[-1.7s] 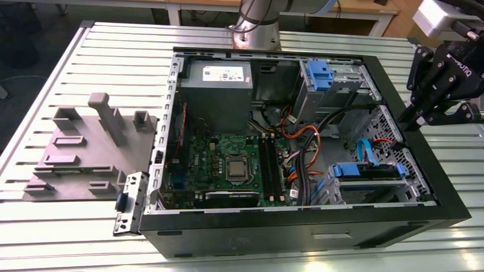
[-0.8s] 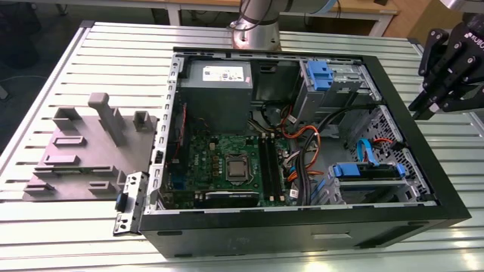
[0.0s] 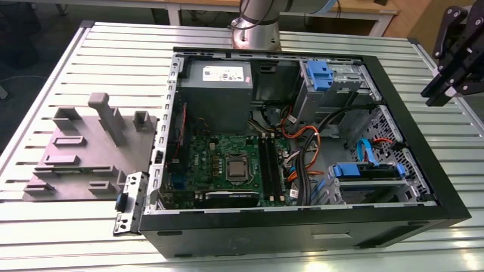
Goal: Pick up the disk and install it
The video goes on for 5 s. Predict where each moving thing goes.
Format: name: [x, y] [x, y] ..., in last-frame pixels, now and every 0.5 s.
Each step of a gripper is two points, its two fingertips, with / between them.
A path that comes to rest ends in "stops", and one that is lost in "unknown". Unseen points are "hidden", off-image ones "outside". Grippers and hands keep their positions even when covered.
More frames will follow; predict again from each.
black robot gripper: [423, 95]/[431, 105] [423, 95]/[431, 105] [422, 97]/[429, 107] [418, 102]/[425, 111] [414, 106]/[421, 115] [413, 107]/[420, 117] [411, 110]/[418, 119] [411, 111]/[418, 120] stops

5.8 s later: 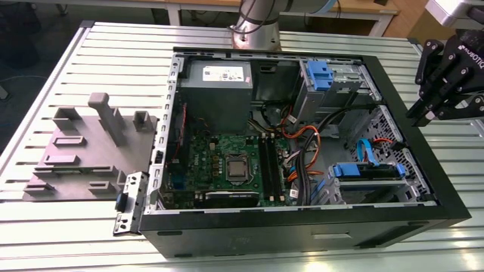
black robot gripper: [408, 116]/[415, 125] [407, 117]/[414, 127] [405, 121]/[412, 130] [403, 125]/[410, 134] [401, 128]/[407, 137] [399, 131]/[405, 141] [396, 134]/[401, 143] [393, 136]/[398, 146] stops

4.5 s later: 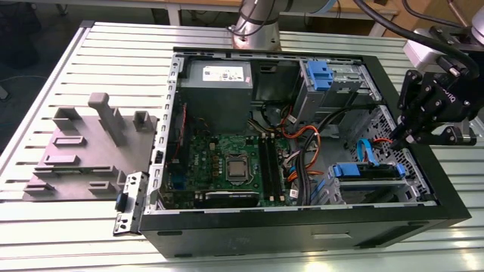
black robot gripper: [391, 138]/[395, 148] [391, 138]/[394, 148] [390, 138]/[394, 148] [390, 139]/[393, 148] [389, 139]/[393, 148] [388, 139]/[392, 148] [384, 140]/[388, 149] [383, 143]/[386, 152] [382, 147]/[385, 156] [382, 151]/[385, 160] [382, 154]/[385, 162]

